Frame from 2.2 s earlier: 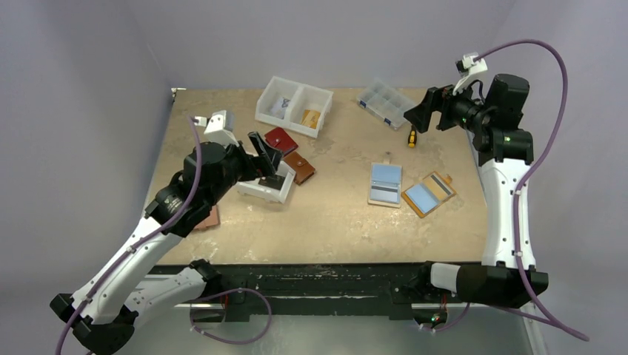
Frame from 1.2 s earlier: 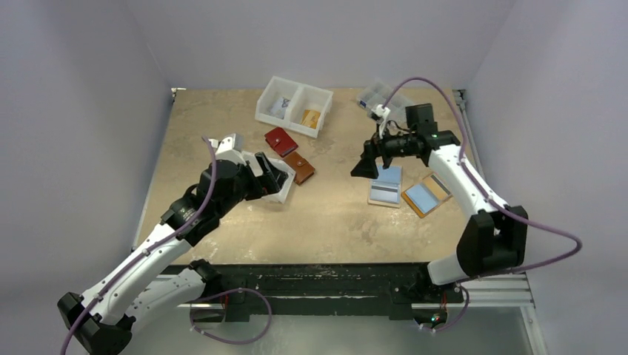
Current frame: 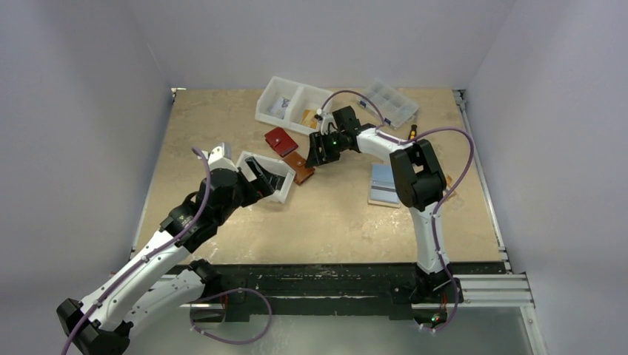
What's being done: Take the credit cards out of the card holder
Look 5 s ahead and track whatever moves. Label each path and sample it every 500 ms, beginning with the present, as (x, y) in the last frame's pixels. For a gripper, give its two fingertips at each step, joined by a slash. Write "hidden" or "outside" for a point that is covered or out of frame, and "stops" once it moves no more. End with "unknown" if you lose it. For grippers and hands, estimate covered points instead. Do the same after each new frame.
brown leather card holder: (298, 168) (295, 169) (296, 170) (296, 171) (301, 170) (313, 173) (336, 206) (337, 220) stops
robot's left gripper: (253, 187)/(277, 177) (253, 189)/(277, 178) (256, 192)/(279, 182) (259, 191)/(282, 180) (260, 191)/(284, 181) (271, 192)/(292, 184) (293, 215)/(315, 212) (303, 225)/(325, 226) (298, 220)/(320, 223) (303, 219)/(322, 225) (317, 213)/(329, 217)
robot's right gripper: (306, 167)/(315, 165) (308, 173)/(308, 173) (311, 175)/(311, 175) (307, 176)/(314, 177) (302, 180)/(304, 180) (324, 178)/(324, 178) (351, 209)/(352, 209) (349, 217)/(353, 208) (352, 227)/(342, 203) (352, 226)/(343, 205) (347, 222)/(339, 203)

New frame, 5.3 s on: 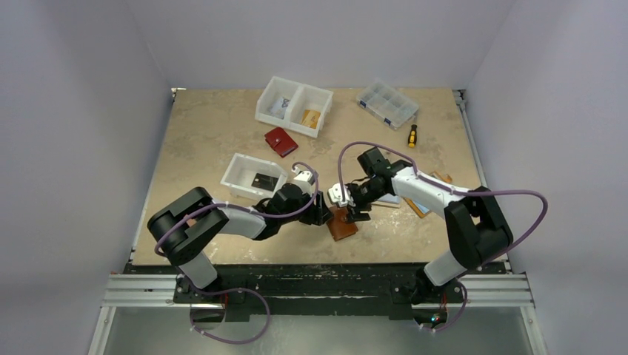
brown leather card holder: (341, 224) (340, 224) (340, 224) (338, 224) (339, 224) (341, 224) (341, 223) (341, 222) (336, 220) (325, 218) (311, 222)
robot's left gripper: (321, 211)/(333, 214) (319, 207)/(332, 211) (326, 207)/(337, 212) (329, 208)/(330, 209) (322, 209)/(324, 209) (312, 202)/(321, 204) (327, 219)/(341, 222) (349, 227)/(368, 235) (347, 227)/(360, 233) (342, 225)/(343, 225) (316, 220)/(317, 220)
robot's right gripper: (346, 223)/(338, 205) (346, 227)/(340, 212) (343, 222)/(341, 217) (344, 220)/(343, 218) (352, 218)/(352, 216) (353, 220)/(354, 209) (349, 211)/(351, 206) (359, 198)/(363, 194) (360, 197)/(363, 194) (360, 198)/(363, 194) (349, 210)/(350, 197)

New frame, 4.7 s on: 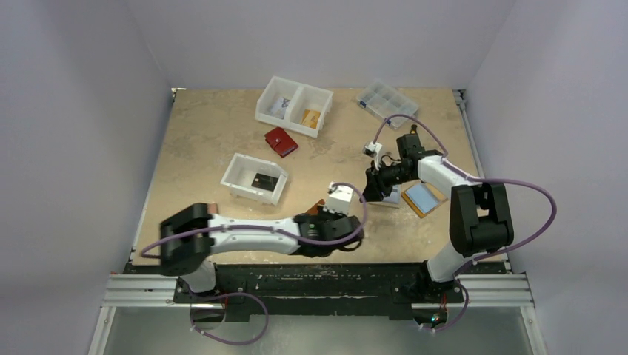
brown leather card holder: (320, 217) (305, 223) (299, 226) (305, 225) (315, 223) (325, 220) stops
robot's left gripper: (332, 222)/(333, 222) (306, 229)/(307, 229) (301, 230)/(302, 230) (301, 229)/(301, 229) (293, 229)/(294, 229) (280, 240)/(282, 239) (291, 231)/(304, 230) (306, 221)/(327, 229) (292, 216)/(319, 223) (287, 215)/(313, 218) (298, 216)/(324, 220)
robot's right gripper: (359, 200)/(362, 195) (334, 224)/(330, 206) (313, 237)/(307, 219) (307, 223)/(306, 217) (317, 203)/(317, 202) (335, 213)/(335, 212) (334, 220)/(335, 218) (326, 213)/(326, 212) stops

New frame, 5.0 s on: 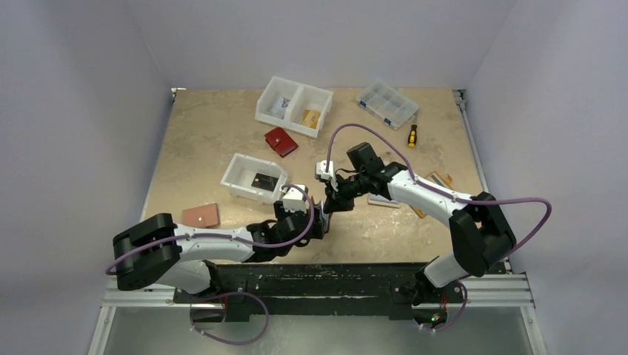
brown leather card holder: (322, 217) (323, 217) (325, 218) (329, 222) (331, 225) (331, 226) (331, 227) stops
robot's left gripper: (299, 216)/(324, 219) (300, 218)/(313, 219) (306, 219)/(307, 219) (314, 224)/(315, 224) (314, 226)/(315, 226) (315, 227)/(316, 227) (315, 228)/(316, 228) (316, 228)/(317, 228) stops
robot's right gripper: (324, 211)/(324, 209) (325, 210)/(325, 209) (335, 210)/(335, 208) (337, 209)/(340, 198) (345, 219)/(346, 214) (344, 218)/(346, 213) (347, 219)/(349, 214) (341, 220)/(343, 213) (340, 219)/(342, 210) (332, 217)/(333, 205) (316, 218)/(317, 208)

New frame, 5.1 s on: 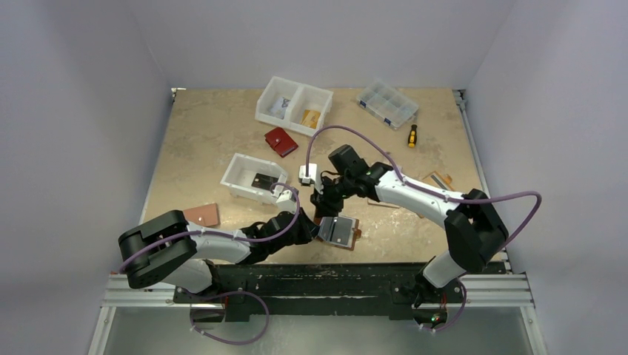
robot's right gripper: (316, 216)/(317, 206) (317, 222)/(318, 212) (321, 224)/(320, 214) (322, 225)/(321, 214) (324, 228)/(324, 216) (328, 228)/(328, 216) (330, 228)/(330, 215) (327, 224)/(329, 213) (327, 216)/(328, 206) (352, 237)/(347, 219) (349, 232)/(346, 216)

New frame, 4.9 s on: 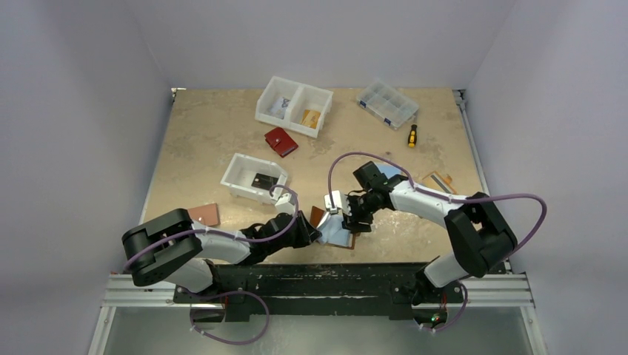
robot's left gripper: (318, 233)/(321, 233) (318, 233)/(321, 233) (319, 233)/(322, 232) (319, 233)/(322, 232) (319, 233)/(322, 232) (319, 233)/(323, 232) (320, 234)/(331, 233) (322, 235)/(334, 233) stops
robot's right gripper: (350, 232)/(347, 216) (348, 232)/(345, 216) (348, 235)/(344, 214) (345, 226)/(344, 209) (348, 230)/(345, 210) (346, 230)/(344, 213) (342, 227)/(342, 216) (337, 224)/(337, 218) (331, 224)/(331, 221) (325, 229)/(325, 227) (321, 230)/(322, 229)

